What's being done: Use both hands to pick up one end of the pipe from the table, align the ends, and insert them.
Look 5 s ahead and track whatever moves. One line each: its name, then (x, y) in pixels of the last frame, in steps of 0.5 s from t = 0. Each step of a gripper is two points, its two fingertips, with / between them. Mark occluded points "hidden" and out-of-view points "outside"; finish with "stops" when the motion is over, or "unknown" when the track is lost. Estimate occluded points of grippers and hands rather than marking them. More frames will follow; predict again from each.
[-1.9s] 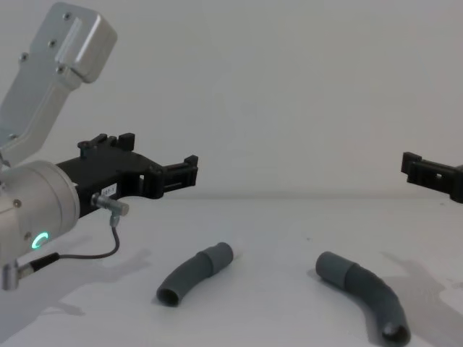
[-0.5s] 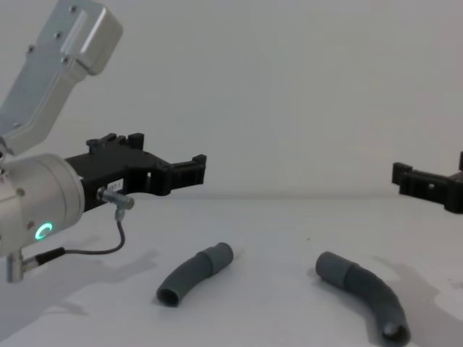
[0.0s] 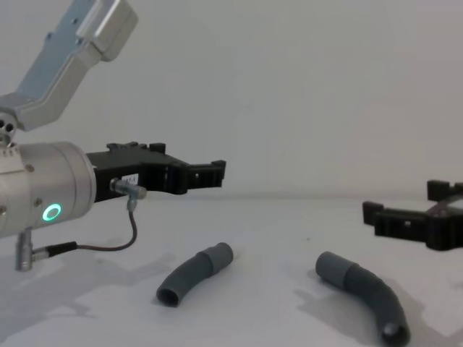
robot's left gripper: (165, 149)/(222, 169) (173, 175)/(229, 194) (173, 205)/(225, 229) (181, 224)/(230, 250) (185, 235)/(233, 258) (189, 241)/(238, 262) (192, 251)/(240, 275) (196, 254)/(243, 276) (207, 258)/(235, 272) (211, 261)/(229, 269) (211, 261)/(229, 269)
robot's right gripper: (366, 207)/(427, 184) (351, 232)/(412, 207) (348, 240)/(408, 214) (346, 242)/(407, 216) (346, 242)/(407, 216) (346, 242)/(407, 216) (346, 242)/(407, 216) (346, 242)/(407, 216) (346, 242)/(407, 216) (346, 242)/(407, 216) (344, 246)/(405, 219)

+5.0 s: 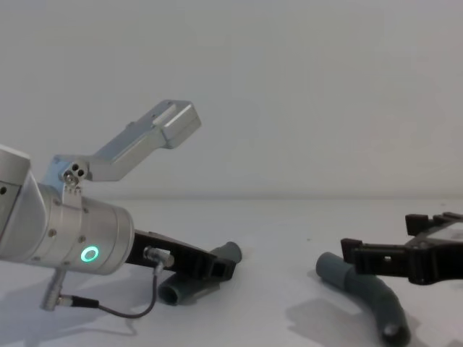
gray hose with white connector: (203, 270) (203, 270) (203, 270) (203, 270) (203, 270) (203, 270) (203, 270) (204, 268) (206, 248) (206, 218) (212, 203)
gray hose with wide socket: (367, 291) (367, 291) (367, 291) (367, 291) (367, 291) (367, 291) (367, 293) (366, 289) (368, 271) (372, 247) (375, 238)
robot's left gripper: (211, 261)/(229, 269) (212, 261)/(229, 269) (212, 261)/(229, 269) (212, 261)/(229, 269) (212, 261)/(229, 269) (212, 261)/(229, 269) (212, 261)/(229, 269) (212, 260)/(229, 268) (218, 226)/(236, 234) (217, 199)/(233, 206) (225, 194)/(238, 203)
robot's right gripper: (344, 246)/(405, 219) (337, 252)/(397, 227) (335, 265)/(396, 244) (332, 280)/(391, 259) (331, 289)/(390, 269) (332, 293)/(387, 274) (344, 290)/(373, 280) (351, 287)/(367, 282) (344, 251)/(359, 246) (351, 230)/(363, 223) (357, 233)/(368, 224)

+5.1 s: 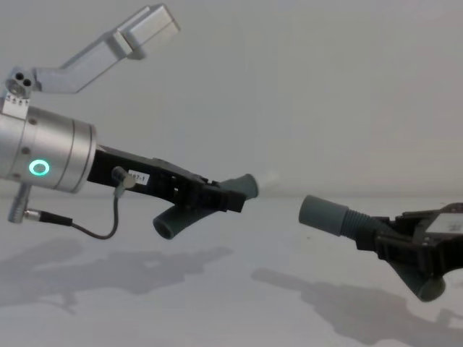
gray hose with white connector: (213, 202) (223, 207) (223, 213) (221, 219) (217, 226) (213, 230) (213, 232) (219, 226) (219, 226) (218, 226) (224, 225)
gray hose with wide socket: (375, 239) (368, 237) (369, 241) (372, 246) (375, 250) (378, 249) (381, 246) (385, 252) (386, 252) (388, 250) (389, 250)
robot's left gripper: (228, 193)/(241, 202) (244, 200)/(254, 209) (239, 207)/(248, 217) (240, 214)/(248, 224) (238, 221)/(245, 231) (231, 226)/(239, 236) (232, 227)/(240, 237) (239, 221)/(247, 232) (240, 221)/(248, 231) (234, 223)/(242, 232) (243, 220)/(252, 229)
robot's right gripper: (356, 233)/(367, 224) (347, 232)/(357, 221) (347, 236)/(356, 225) (351, 243)/(358, 231) (354, 246)/(360, 234) (357, 247)/(364, 235) (360, 242)/(366, 230) (364, 248)/(372, 237) (365, 248)/(373, 238) (367, 245)/(374, 235) (368, 246)/(375, 235)

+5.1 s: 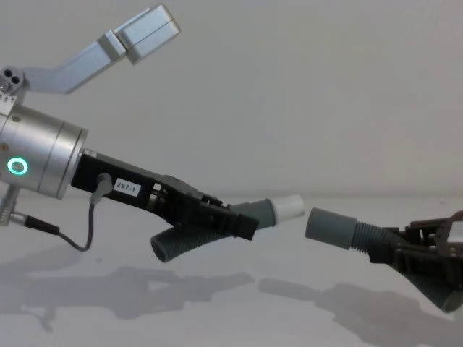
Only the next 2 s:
gray hose with white connector: (226, 224) (233, 227) (243, 227) (254, 226) (258, 228)
gray hose with wide socket: (389, 250) (391, 247) (396, 243) stops
robot's left gripper: (245, 220)/(254, 229) (251, 223)/(260, 232) (260, 224)/(269, 232) (274, 224)/(283, 233) (278, 225)/(286, 234)
robot's right gripper: (368, 246)/(375, 236) (371, 242)/(378, 232) (375, 238)/(382, 228) (373, 236)/(379, 226) (372, 236)/(378, 225)

